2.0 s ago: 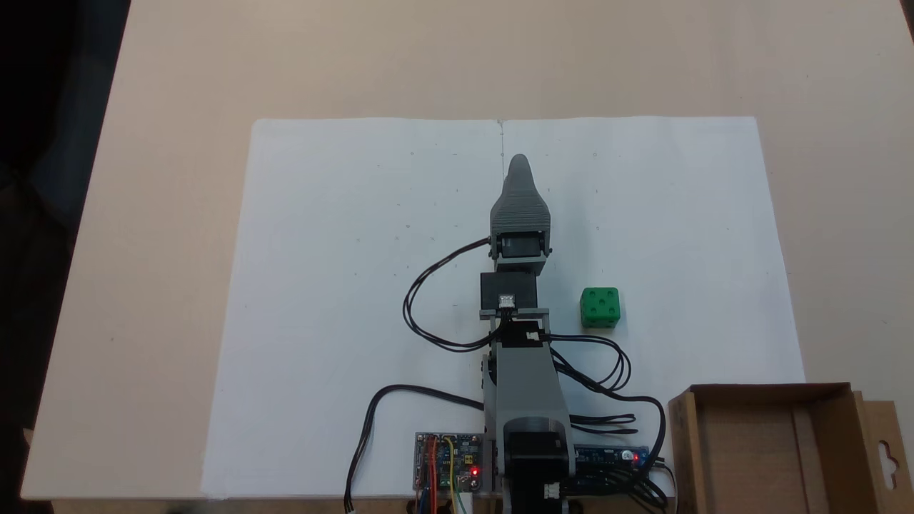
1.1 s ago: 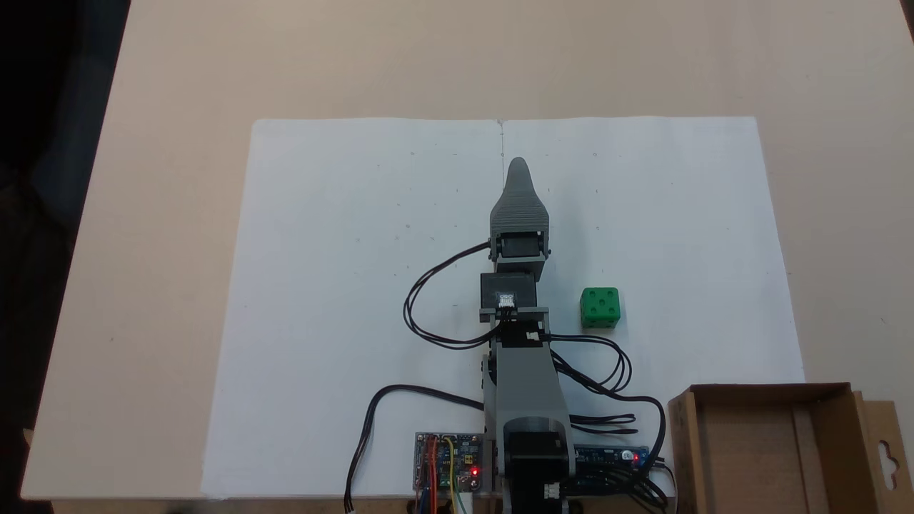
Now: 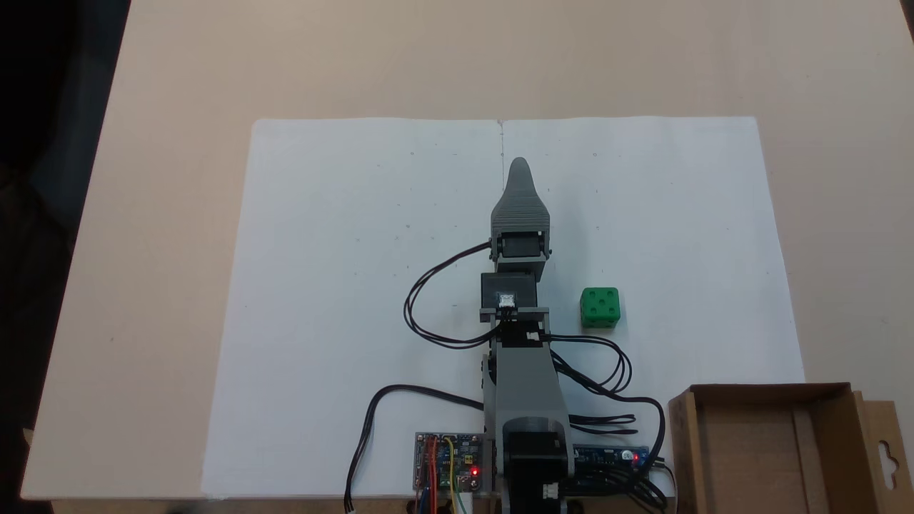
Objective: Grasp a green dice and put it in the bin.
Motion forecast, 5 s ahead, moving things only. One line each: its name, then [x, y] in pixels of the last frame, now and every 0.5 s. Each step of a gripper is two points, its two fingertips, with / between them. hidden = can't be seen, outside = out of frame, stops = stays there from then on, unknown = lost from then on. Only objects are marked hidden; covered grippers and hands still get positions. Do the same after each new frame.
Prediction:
grey robot gripper: [518, 158]/[518, 170] [528, 152]/[527, 179] [549, 136]/[544, 196] [575, 226]/[564, 279] [603, 256]/[591, 300] [611, 277]/[604, 316] [600, 288]/[600, 328] [599, 286]/[599, 327] [596, 279]/[598, 321] stops

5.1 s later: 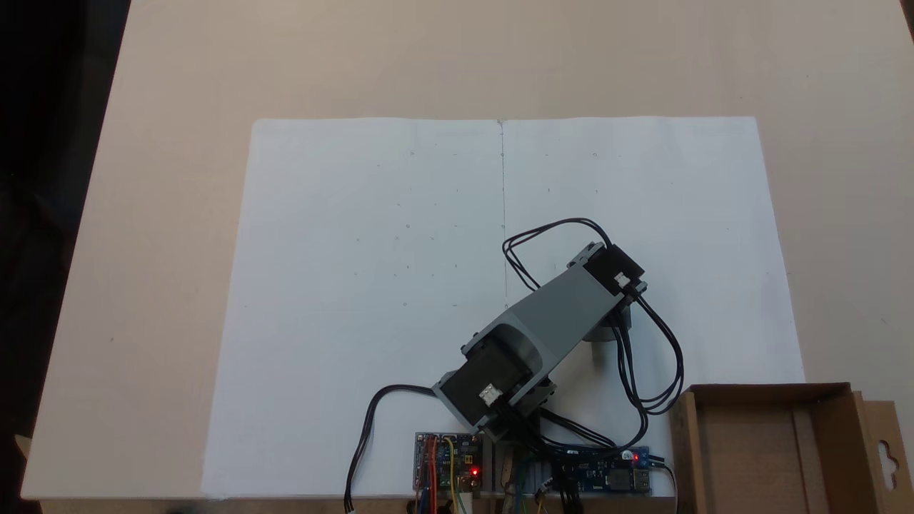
grey robot gripper: [590, 277]/[594, 320] [591, 278]/[594, 321] [596, 277]/[597, 320] [600, 281]/[601, 323] [600, 292]/[601, 323] [622, 272]/[621, 302] [701, 267]/[691, 295] [799, 353]/[776, 373] [807, 421]/[777, 438] [800, 431]/[767, 450] [835, 428]/[775, 441]

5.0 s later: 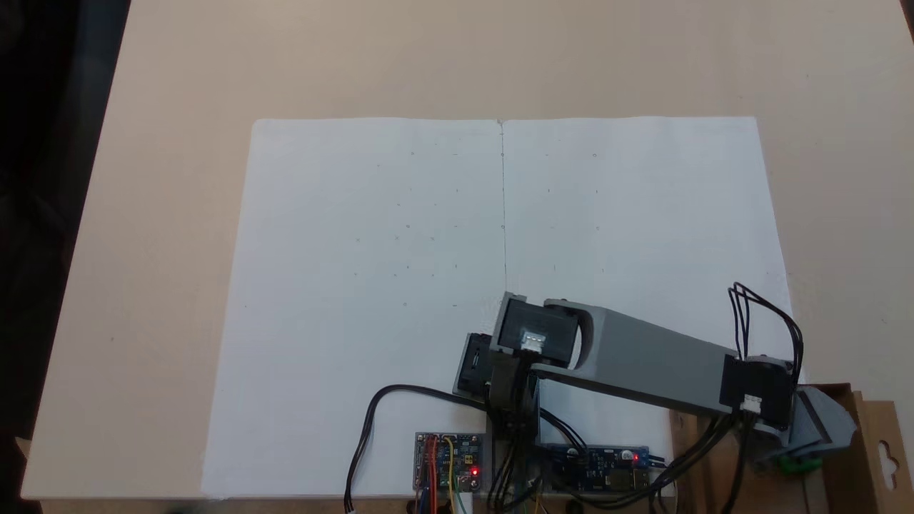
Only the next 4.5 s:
grey robot gripper: [835, 428]/[775, 441] [843, 226]/[797, 253] [671, 104]/[655, 143] [533, 100]/[532, 139] [526, 154]/[526, 180] [528, 174]/[528, 188] [530, 159]/[530, 170] [528, 157]/[528, 167] stops

